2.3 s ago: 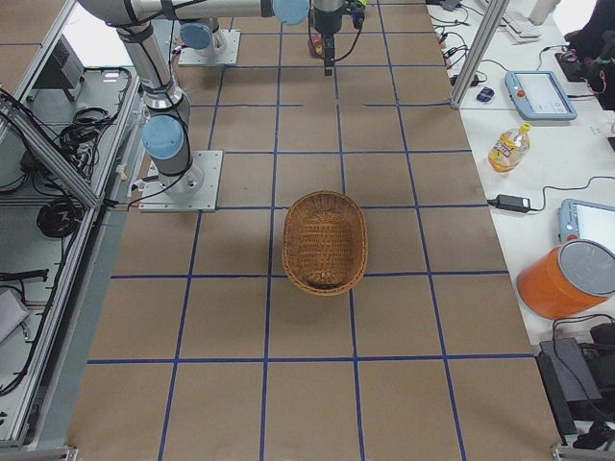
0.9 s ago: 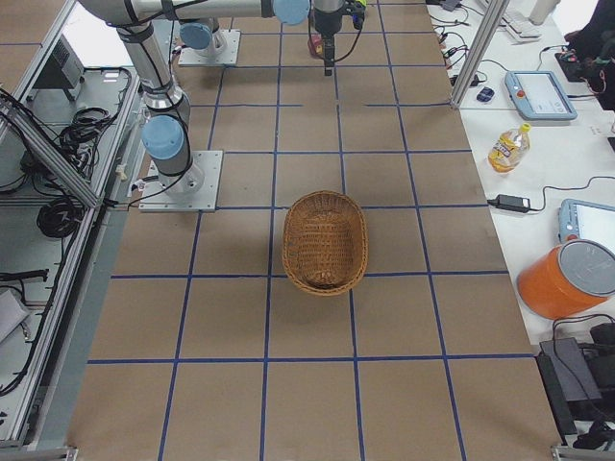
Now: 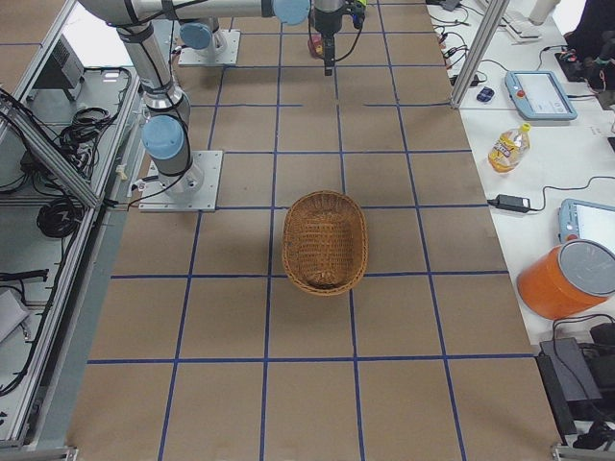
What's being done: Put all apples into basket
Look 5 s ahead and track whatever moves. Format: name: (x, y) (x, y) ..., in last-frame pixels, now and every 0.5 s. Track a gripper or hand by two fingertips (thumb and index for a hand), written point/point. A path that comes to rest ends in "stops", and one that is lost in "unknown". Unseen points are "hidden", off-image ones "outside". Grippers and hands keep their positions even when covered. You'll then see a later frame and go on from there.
red-yellow apple: (316, 46) (316, 46) (316, 46) (316, 46) (316, 46) (316, 46) (316, 46) (316, 46) (319, 49) (327, 61) (332, 74)
robot's left gripper: outside outside outside/(331, 9) outside/(329, 9) (323, 3)/(326, 13) (319, 9)/(326, 19) (320, 25)/(327, 34) (316, 34)/(321, 45) (314, 39)/(318, 48) (329, 46)/(333, 53) (326, 75)/(331, 83)

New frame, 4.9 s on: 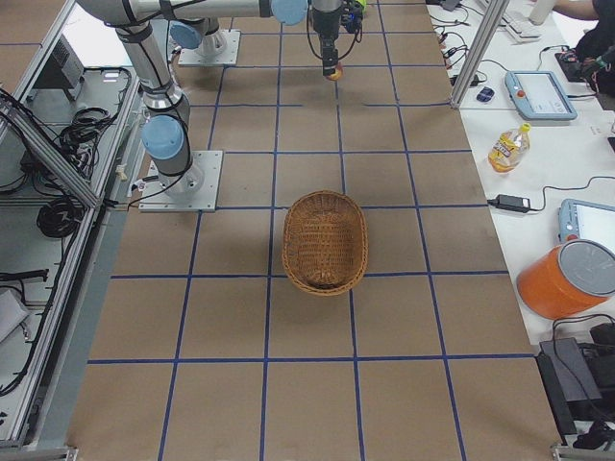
red-yellow apple: (332, 70) (332, 87) (332, 99) stops
robot's left gripper: (328, 70)/(332, 77) (326, 87)/(331, 95) (338, 70)/(343, 80) (343, 25)/(344, 35) outside/(325, 8) outside/(309, 7) (315, 6)/(311, 12) (319, 11)/(316, 17) (324, 10)/(322, 16) (325, 3)/(323, 9) (326, 13)/(325, 18)
robot's right gripper: (325, 57)/(327, 75) (325, 57)/(327, 75) (325, 57)/(327, 75) (325, 57)/(327, 75) (325, 57)/(327, 75) (332, 52)/(335, 70) (341, 63)/(345, 80) (336, 83)/(341, 99) (334, 93)/(339, 109) (331, 92)/(336, 108) (330, 88)/(335, 105)

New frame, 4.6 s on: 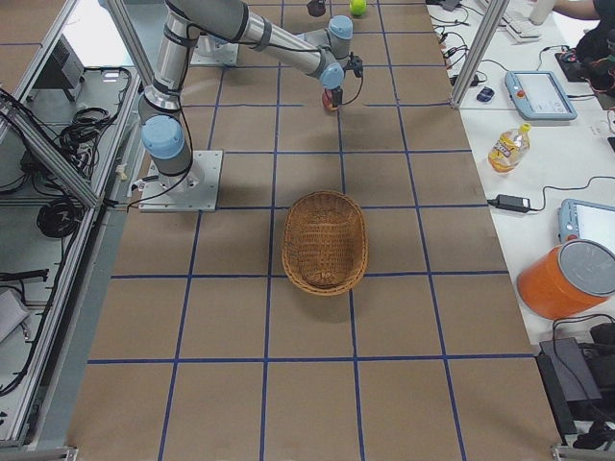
red-yellow apple: (332, 99) (336, 98) (339, 97) (338, 142) (337, 187) (327, 224) (314, 257) (310, 268) stops
dark red apple: (316, 8) (319, 18) (322, 28) (323, 51) (324, 75) (326, 86) (327, 91) stops
robot's left gripper: (324, 2)/(323, 8) (326, 16)/(326, 21) (327, 23)/(328, 28) (331, 42)/(336, 46) (328, 72)/(334, 78) (334, 82)/(342, 89) (351, 55)/(360, 61) (352, 3)/(353, 11) outside outside outside/(361, 3)
robot's right gripper: (331, 90)/(336, 107) (330, 89)/(335, 105) (338, 92)/(341, 104) (355, 115)/(356, 129) (343, 186)/(345, 204) (327, 242)/(329, 262) (326, 247)/(329, 275) (328, 203)/(333, 231) (340, 135)/(348, 157) (337, 86)/(338, 105) (329, 79)/(329, 96)

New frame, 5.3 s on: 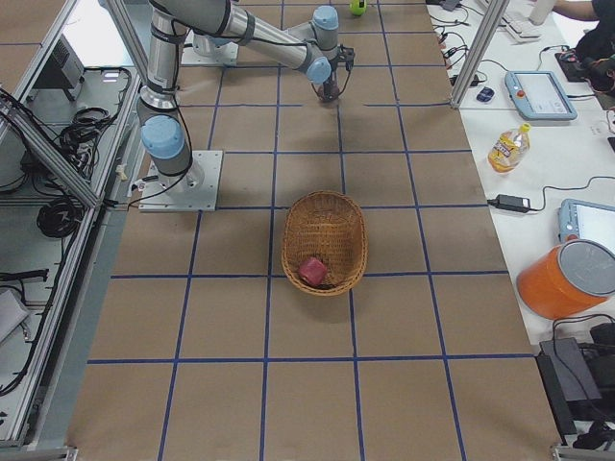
dark red apple: (328, 92) (328, 92) (328, 91) (328, 90) (328, 89) (328, 88) (331, 88) (337, 90) (344, 92) (347, 130) (348, 186)
green apple: (357, 7) (357, 6) (356, 5) (356, 4) hidden hidden hidden hidden (353, 3) (351, 31) (349, 73)
robot's left gripper: outside/(363, 8) outside/(363, 8) outside/(359, 6) outside/(357, 5) outside outside outside outside outside (355, 22)/(363, 28) (349, 68)/(358, 76)
robot's right gripper: (330, 81)/(329, 98) (332, 85)/(332, 103) (330, 81)/(330, 99) (328, 76)/(328, 94) (327, 75)/(328, 93) (327, 73)/(329, 91) (328, 73)/(330, 91) (334, 72)/(336, 89) (342, 75)/(343, 92) (355, 114)/(357, 132) (350, 173)/(353, 192)

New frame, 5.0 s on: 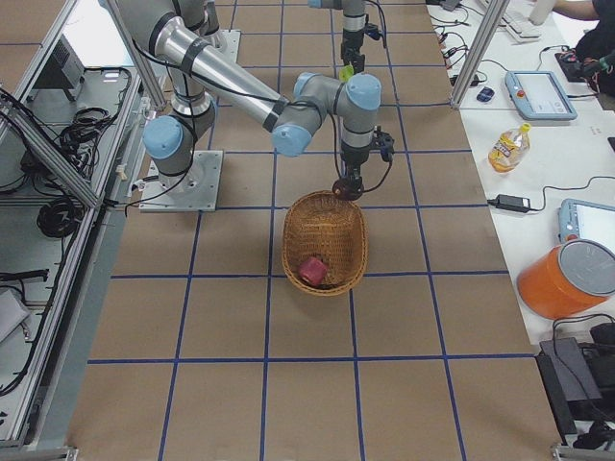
dark red apple: (348, 188) (333, 210) (319, 232) (309, 245) stops
green apple: (349, 75) (349, 78) (350, 81) (349, 83) (348, 84) (351, 87) (352, 89) stops
bystander's hand: outside outside outside (565, 33)/(559, 25) (579, 52)/(572, 48) (579, 55)/(572, 51) (578, 55)/(571, 51) (577, 52)/(569, 48) stops
robot's left gripper: (349, 70)/(358, 78) (340, 85)/(349, 94) (346, 77)/(354, 85) (345, 62)/(354, 70) (349, 18)/(357, 26) outside outside outside outside outside outside
robot's right gripper: (349, 176)/(352, 195) (334, 213)/(334, 234) (322, 221)/(320, 244) (319, 201)/(317, 226) (329, 145)/(331, 167) (339, 91)/(339, 112) (346, 66)/(347, 84) (347, 68)/(350, 86) (348, 75)/(352, 91) (346, 83)/(352, 98) (349, 81)/(356, 95)

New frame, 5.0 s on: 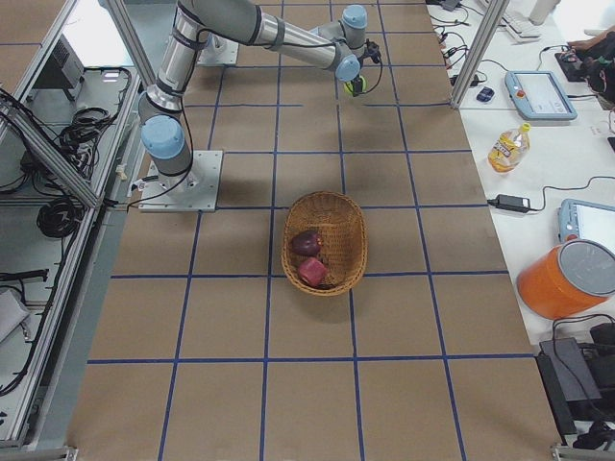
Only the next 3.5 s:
green apple: (356, 85) (351, 115) (346, 145) (328, 189) (314, 222) (309, 222) stops
robot's right gripper: (349, 81)/(356, 95) (352, 91)/(356, 107) (338, 154)/(343, 171) (328, 195)/(332, 216) (321, 183)/(323, 207) (309, 139)/(309, 166) (315, 108)/(314, 132) (322, 67)/(319, 87)

